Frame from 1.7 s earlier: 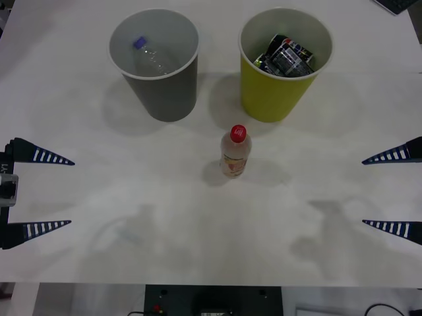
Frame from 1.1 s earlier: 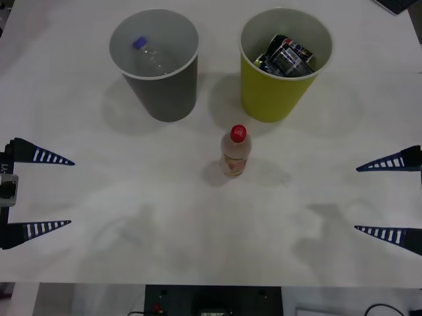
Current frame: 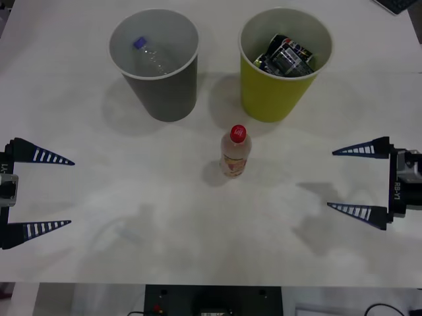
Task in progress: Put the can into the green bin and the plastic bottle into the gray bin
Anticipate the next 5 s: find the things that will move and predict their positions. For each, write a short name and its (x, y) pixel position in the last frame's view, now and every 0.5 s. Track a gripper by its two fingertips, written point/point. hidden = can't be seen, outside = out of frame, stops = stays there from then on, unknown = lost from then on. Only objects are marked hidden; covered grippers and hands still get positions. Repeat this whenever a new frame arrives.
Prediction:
plastic bottle with red cap: (235, 153) (235, 153) (235, 153) (235, 153) (235, 153) (235, 153) (234, 153) (235, 153) (243, 154) (252, 152) (259, 146)
robot's right gripper: (330, 202)/(335, 155) (307, 193)/(315, 151) (284, 181)/(295, 142) (258, 173)/(271, 137) (235, 172)/(249, 137) (215, 170)/(231, 135) (215, 166)/(225, 142) (220, 158)/(224, 150) (230, 160)/(233, 152) (241, 161)/(244, 152) (245, 156)/(248, 147)

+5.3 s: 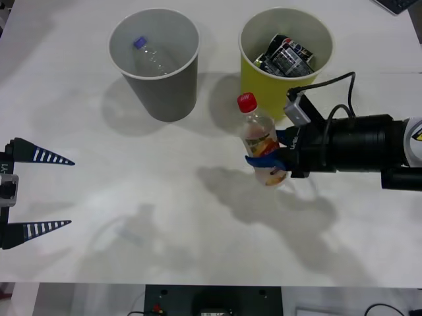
plastic bottle with red cap: (263, 142) (265, 120) (259, 93) (227, 54) (183, 21) (151, 7) (144, 12) (146, 36) (147, 56) stops
robot's right gripper: (248, 152)/(252, 143) (252, 139)/(257, 132) (246, 106)/(251, 98) (211, 63)/(217, 55) (172, 29)/(179, 22) (137, 8)/(146, 2) (130, 13)/(140, 5) (119, 20)/outside (155, 14)/outside (199, 46)/(218, 10) (249, 104)/(258, 57)

